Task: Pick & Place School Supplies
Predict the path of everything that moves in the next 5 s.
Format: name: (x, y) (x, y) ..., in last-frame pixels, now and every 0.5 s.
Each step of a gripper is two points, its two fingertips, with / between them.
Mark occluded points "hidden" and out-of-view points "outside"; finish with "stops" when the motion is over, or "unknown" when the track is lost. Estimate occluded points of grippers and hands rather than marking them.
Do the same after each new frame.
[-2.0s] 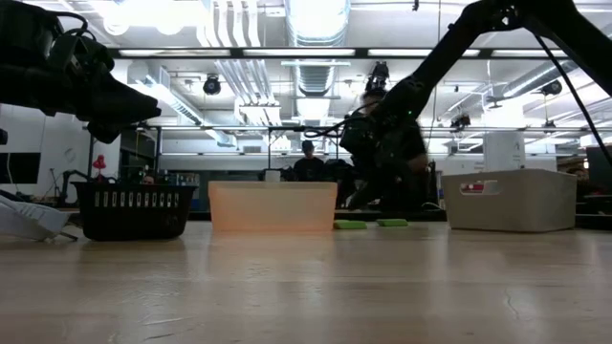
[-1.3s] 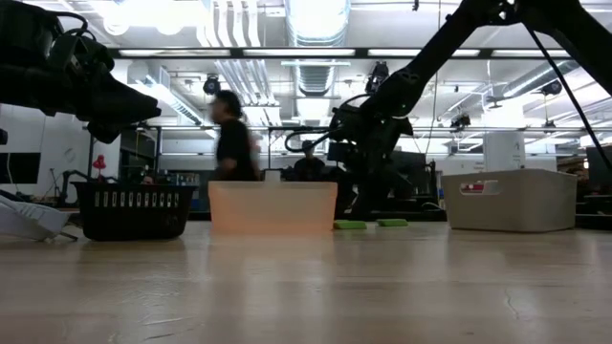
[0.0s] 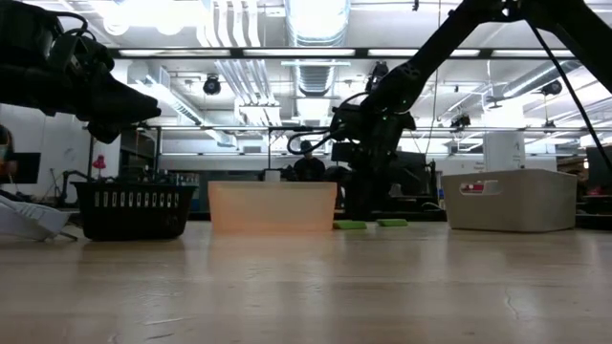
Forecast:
green eraser: (343, 223) (348, 196) (312, 118) (295, 146) hidden hidden hidden hidden hidden hidden hidden
robot's right gripper: (352, 223)/(348, 222) (355, 198)/(351, 197) (321, 123)/(320, 123) (305, 145)/(304, 146) (304, 188)/(303, 189) (307, 200)/(307, 200) (306, 199)/(304, 199) (324, 134)/(323, 135) (366, 167)/(362, 170) (383, 200)/(377, 200) (384, 205)/(379, 204)

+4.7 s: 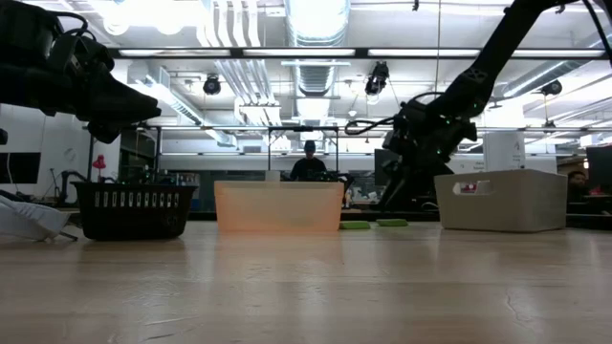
robot's right gripper: (385, 206)/(379, 204) (381, 199)/(376, 199) (379, 202)/(373, 200) (390, 205)/(380, 204) (392, 213)/(382, 212) (390, 220)/(380, 219) (390, 221)/(386, 221) (387, 214)/(386, 214) (380, 200)/(380, 200) (389, 212)/(379, 209) (402, 214)/(386, 212)

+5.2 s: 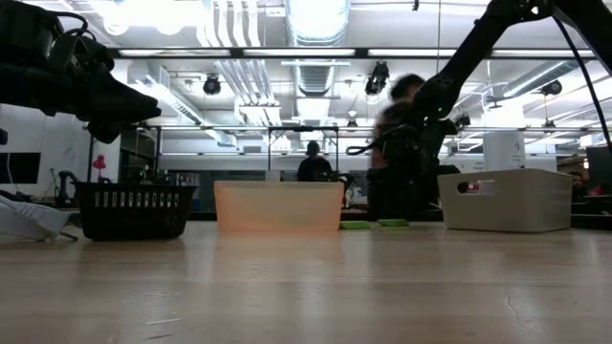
green eraser: (393, 223) (393, 223) (393, 222) (391, 222) (388, 222) (387, 223) (387, 223) (387, 223) (387, 223) (387, 223) (369, 188)
robot's right gripper: (402, 218)/(386, 216) (403, 224)/(388, 222) (398, 223)/(393, 222) (394, 215)/(391, 214) (380, 190)/(378, 190) (380, 200)/(375, 200) (381, 209)/(375, 210) (384, 216)/(376, 217) (386, 225)/(378, 225) (383, 226)/(381, 225) (380, 210)/(378, 210)

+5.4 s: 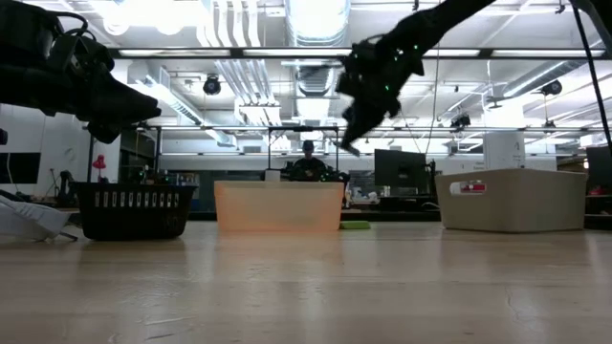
green eraser: (346, 147) (302, 126) (280, 134) (276, 150) (276, 180) (278, 213) (278, 226) stops
robot's right gripper: (344, 150)/(343, 150) (294, 112)/(294, 114) (276, 127)/(275, 130) (270, 138)/(269, 141) (276, 171)/(275, 173) (282, 181)/(280, 184) (307, 128)/(303, 132) (359, 174)/(349, 175) (358, 200)/(347, 202) (362, 211)/(345, 210) (361, 215)/(346, 212)

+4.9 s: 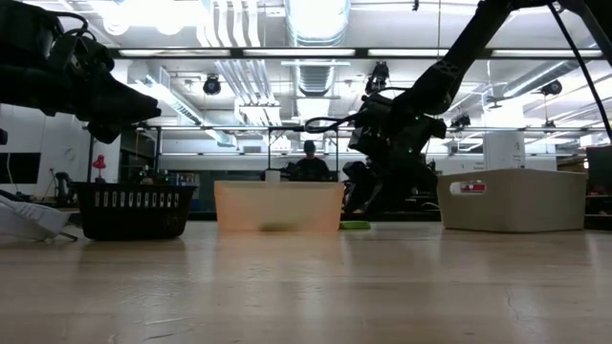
green eraser: (355, 226) (355, 226) (355, 226) (355, 226) (336, 202) (313, 172) (291, 143) hidden hidden hidden hidden
robot's right gripper: (361, 215)/(346, 212) (363, 226)/(350, 223) (359, 229)/(347, 226) (356, 230)/(351, 229) (356, 217)/(353, 217) (328, 146)/(326, 146) (290, 123)/(289, 123) (274, 170)/(272, 170) (272, 193)/(270, 193) (273, 194)/(270, 193) (274, 146)/(272, 147)

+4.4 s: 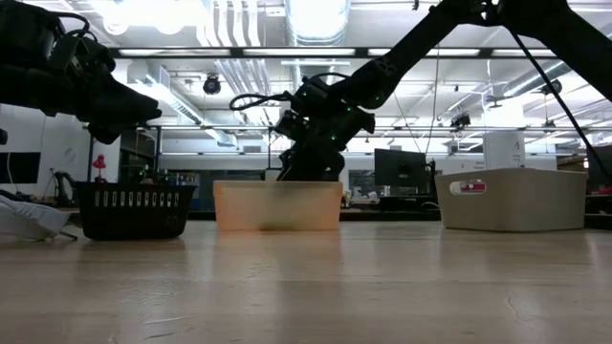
robot's right gripper: (272, 193)/(270, 193) (270, 162)/(269, 164) (316, 95)/(314, 100) (347, 70)/(345, 78) (354, 62)/(353, 71) (395, 81)/(395, 90) (432, 101)/(431, 112) (457, 118)/(454, 131) (469, 104)/(467, 116) stops

